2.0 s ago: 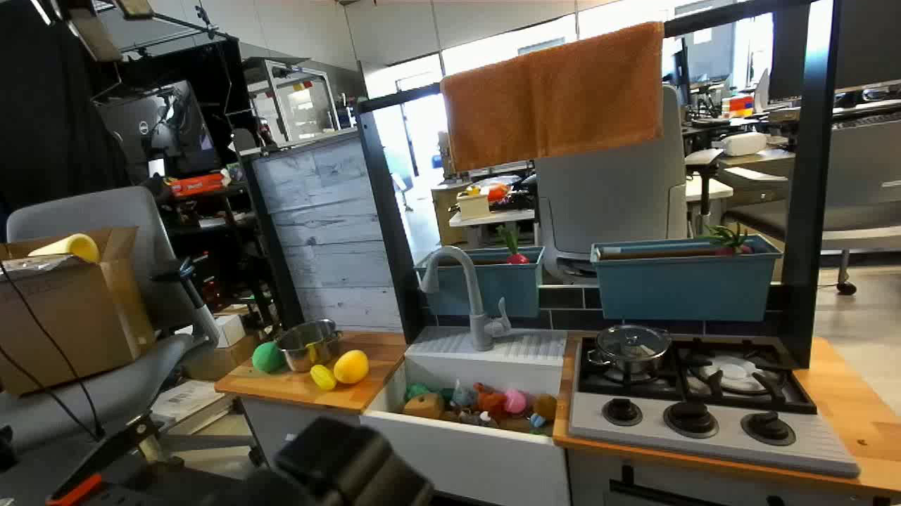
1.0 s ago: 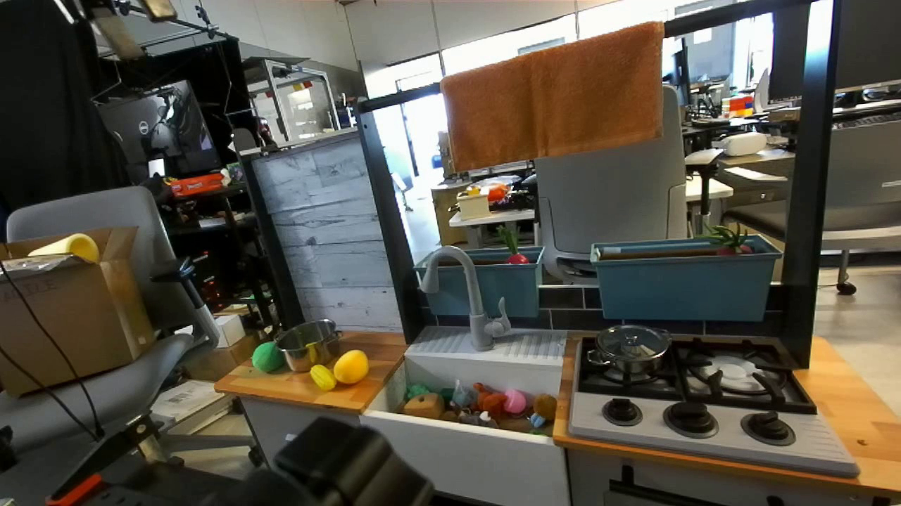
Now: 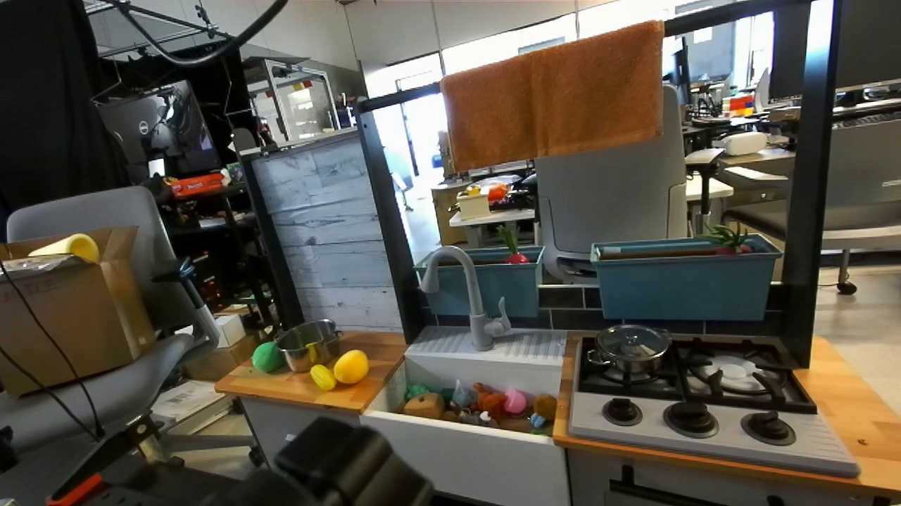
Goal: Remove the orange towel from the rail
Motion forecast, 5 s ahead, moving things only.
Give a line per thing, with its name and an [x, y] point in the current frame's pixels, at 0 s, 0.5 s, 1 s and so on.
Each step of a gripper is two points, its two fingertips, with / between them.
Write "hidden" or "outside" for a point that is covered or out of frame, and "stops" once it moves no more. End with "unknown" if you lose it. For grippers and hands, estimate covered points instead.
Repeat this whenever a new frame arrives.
gripper: outside [417, 9]/outside [440, 30]/[419, 19] [468, 52]/[451, 41] [459, 72]/[448, 65] [459, 75]/[452, 68] [464, 78]/[459, 71] [463, 83]/[461, 78] [467, 79]/[467, 79] [465, 77]/[465, 77] [446, 34]/[445, 33]

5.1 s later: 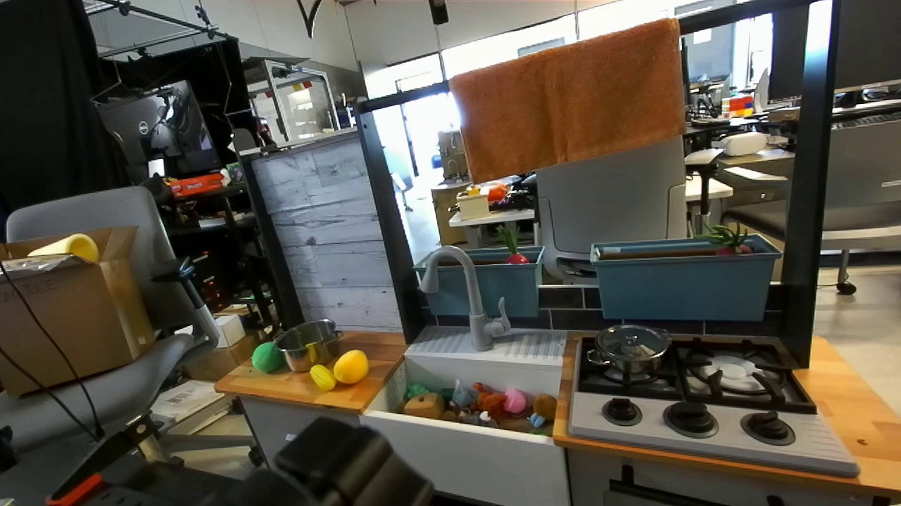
gripper: [442, 24]/[442, 24] [449, 24]/[439, 25] [484, 31]/[469, 29] [499, 62]/[491, 59] [498, 69]/[493, 68] [496, 77]/[494, 77] [497, 84]/[496, 84] [489, 44]/[485, 44] [487, 39]/[481, 38] [505, 86]/[497, 79] [507, 87]/[503, 84]

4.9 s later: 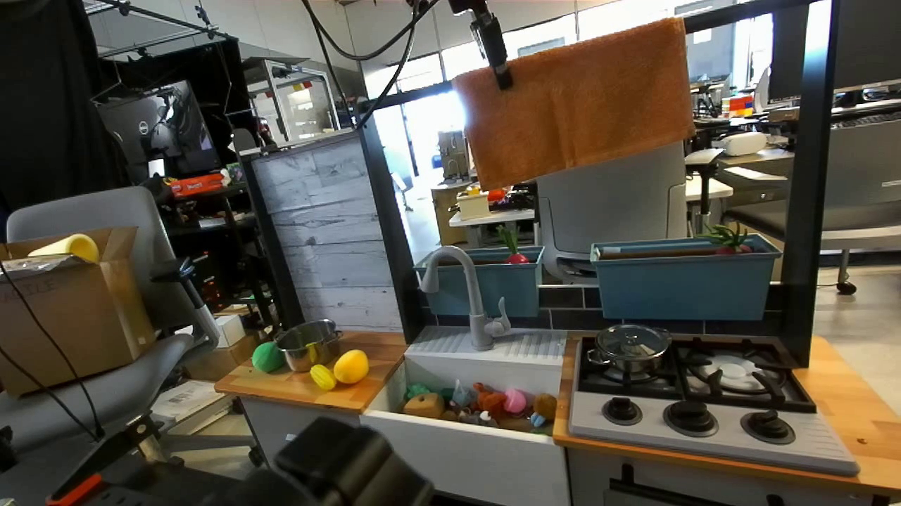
orange towel: [579, 104] [578, 104] [566, 107] [563, 108] [562, 108] [562, 108] [562, 108] [562, 110] [561, 110] [562, 110] [572, 112]
gripper: [507, 87]/[503, 83] [507, 87]/[504, 84] [496, 84]/[492, 82] [496, 84]/[491, 82] [489, 82]/[480, 82] [486, 82]/[480, 82] [487, 77]/[478, 77] [477, 64]/[476, 64] [480, 66]/[475, 67] [485, 72]/[476, 73] [481, 71]/[481, 71]

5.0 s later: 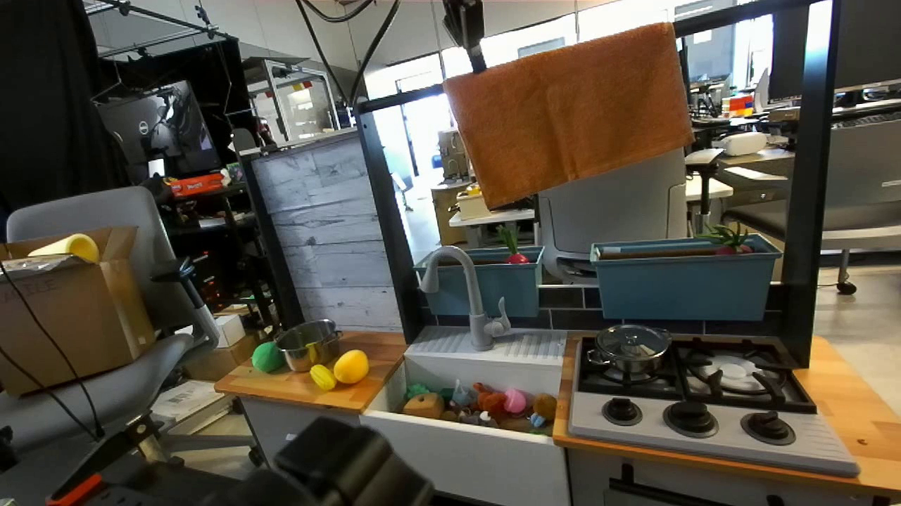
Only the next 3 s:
orange towel: [572, 112] [579, 116] [552, 203] [544, 344] [548, 382] stops
gripper: [481, 71]/[481, 71] [484, 75]/[484, 75] [476, 119]/[475, 119] [468, 154]/[468, 154] [466, 151]/[459, 160] stops

